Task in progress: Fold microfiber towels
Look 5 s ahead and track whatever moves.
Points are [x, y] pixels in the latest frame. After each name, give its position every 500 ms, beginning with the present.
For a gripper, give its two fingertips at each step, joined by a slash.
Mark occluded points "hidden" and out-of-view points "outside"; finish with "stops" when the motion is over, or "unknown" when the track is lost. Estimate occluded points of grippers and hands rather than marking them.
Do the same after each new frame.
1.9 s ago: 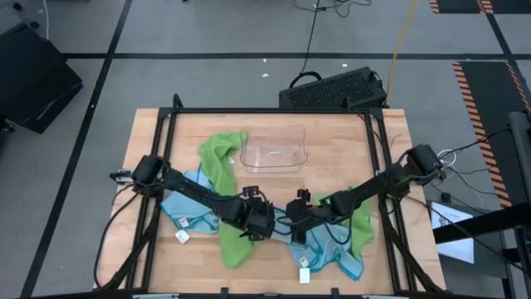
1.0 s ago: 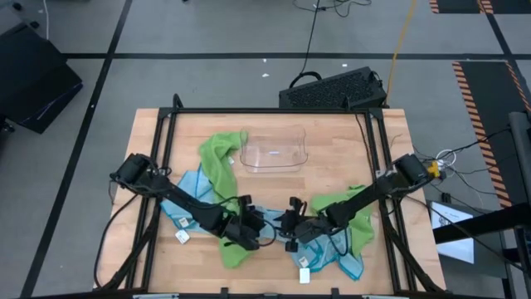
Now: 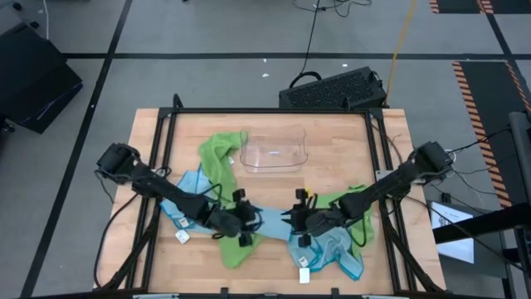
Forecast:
folded blue microfiber towel: [270, 221] [270, 221] [270, 221] [271, 220] [272, 214] [275, 210] [279, 205] [280, 201] [281, 200] [281, 199] [282, 196]
robot's left gripper: [263, 213]/[264, 224] [272, 237]/[271, 250] [276, 227]/[274, 242] [274, 222]/[273, 229] [277, 214]/[276, 215] [276, 207]/[276, 208] [275, 200]/[275, 201] [280, 198]/[280, 198] [280, 197]/[280, 198] [284, 197]/[284, 197] [283, 194]/[283, 195]
robot's right gripper: [282, 219]/[282, 215] [287, 220]/[287, 216] [297, 207]/[297, 204] [297, 206]/[297, 202] [295, 211]/[295, 207] [291, 219]/[292, 204] [289, 217]/[291, 201] [289, 203]/[293, 189] [290, 202]/[292, 193] [286, 204]/[289, 188] [293, 190]/[294, 185]

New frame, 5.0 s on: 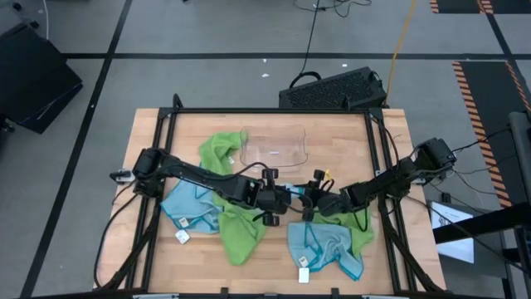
folded blue microfiber towel: [282, 196] [282, 196] [282, 195] [282, 195] [281, 195] [281, 194] [281, 189] [278, 166] [276, 128] [277, 146] [277, 156]
robot's left gripper: [283, 194]/[283, 195] [280, 193]/[280, 194] [280, 192]/[280, 194] [281, 193]/[281, 194] [278, 194]/[279, 200] [279, 191]/[283, 203] [276, 193]/[276, 194] [275, 157]/[275, 157] [275, 122]/[275, 122] [276, 129]/[276, 130] [279, 138]/[278, 140]
robot's right gripper: [293, 190]/[294, 185] [298, 190]/[300, 181] [289, 203]/[293, 185] [286, 198]/[288, 187] [288, 193]/[288, 192] [288, 190]/[288, 190] [288, 191]/[289, 190] [288, 181]/[292, 172] [304, 162]/[311, 153] [322, 161]/[329, 152] [323, 163]/[330, 154]

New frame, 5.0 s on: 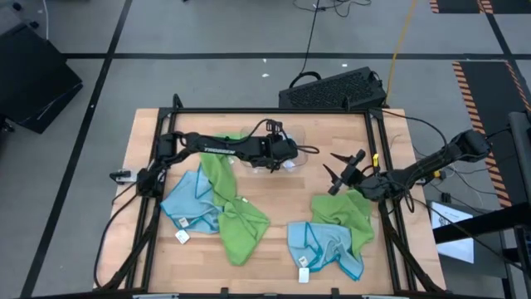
folded blue microfiber towel: [277, 156] [278, 159] [279, 157] [278, 151] [278, 146] [276, 140] [276, 139] [274, 139] [278, 147] stops
robot's left gripper: [279, 138]/[278, 140] [280, 140]/[279, 146] [274, 140]/[275, 148] [276, 143]/[276, 144] [276, 131]/[276, 132] [272, 130]/[273, 130] [274, 132]/[274, 132] [273, 130]/[273, 131] [276, 141]/[276, 142] [275, 134]/[275, 135] [279, 136]/[280, 136]
robot's right gripper: [323, 163]/[330, 154] [322, 164]/[329, 155] [322, 164]/[329, 155] [315, 161]/[322, 152] [286, 154]/[294, 142] [277, 150]/[286, 136] [276, 148]/[285, 134] [276, 161]/[281, 148] [291, 167]/[294, 153] [286, 161]/[292, 146] [281, 154]/[287, 143]

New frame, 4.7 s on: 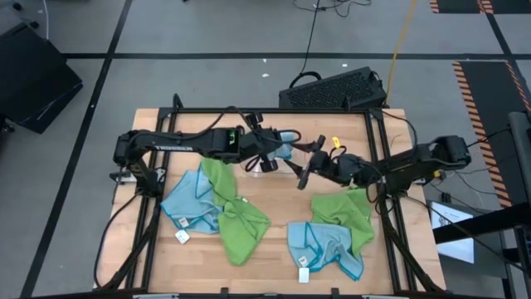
folded blue microfiber towel: [280, 146] [282, 145] [284, 145] [286, 148] [286, 144] [287, 142] [289, 144] [291, 147] [290, 146] [289, 144] [288, 141]
robot's left gripper: [276, 135]/[277, 136] [280, 136]/[280, 136] [273, 144]/[273, 144] [274, 151]/[274, 153] [270, 142]/[272, 147] [273, 142]/[274, 147] [259, 140]/[261, 148] [260, 136]/[265, 147] [279, 147]/[286, 157] [276, 150]/[285, 164] [277, 144]/[286, 156]
robot's right gripper: [283, 157]/[290, 144] [283, 149]/[287, 142] [294, 137]/[295, 137] [293, 143]/[294, 142] [293, 139]/[293, 139] [294, 141]/[294, 140] [294, 141]/[295, 140] [296, 135]/[296, 134] stops

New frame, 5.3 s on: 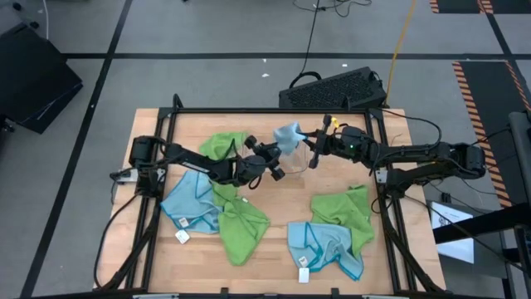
folded blue microfiber towel: [287, 139] [282, 140] [275, 146] [275, 148] [275, 151] [274, 155] stops
robot's left gripper: [277, 143]/[282, 149] [265, 142]/[265, 142] [259, 147]/[259, 148] [259, 143]/[259, 144] [260, 147]/[260, 147] [262, 145]/[262, 146] [263, 143]/[264, 144] [263, 147]/[263, 148] [267, 146]/[268, 147] [262, 147]/[263, 147] [265, 156]/[265, 156]
robot's right gripper: [296, 134]/[296, 134] [295, 141]/[295, 140] [291, 147]/[291, 146] [293, 142]/[293, 140] [293, 141]/[294, 136] [286, 155]/[289, 146] [287, 161]/[290, 152] [284, 162]/[288, 151] [293, 154]/[296, 143] [296, 160]/[298, 148] [297, 167]/[298, 155]

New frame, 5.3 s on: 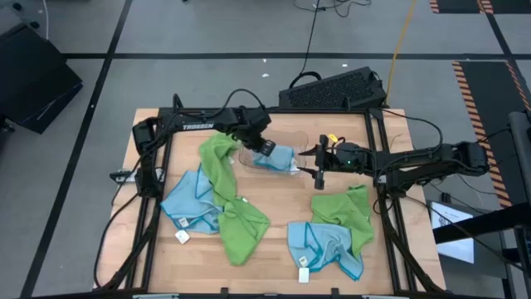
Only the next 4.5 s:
robot's left gripper: [261, 150]/[261, 151] [257, 143]/[260, 146] [254, 130]/[261, 140] [244, 121]/[248, 129] [235, 138]/[239, 144] [240, 151]/[243, 158] [241, 158]/[244, 165] [243, 163]/[245, 170] stops
robot's right gripper: [296, 166]/[298, 154] [296, 166]/[298, 155] [294, 162]/[296, 151] [271, 143]/[272, 139] [254, 137]/[256, 137] [256, 144]/[256, 144] [260, 144]/[260, 144] [262, 144]/[262, 144] [263, 152]/[263, 152] [269, 160]/[269, 160]

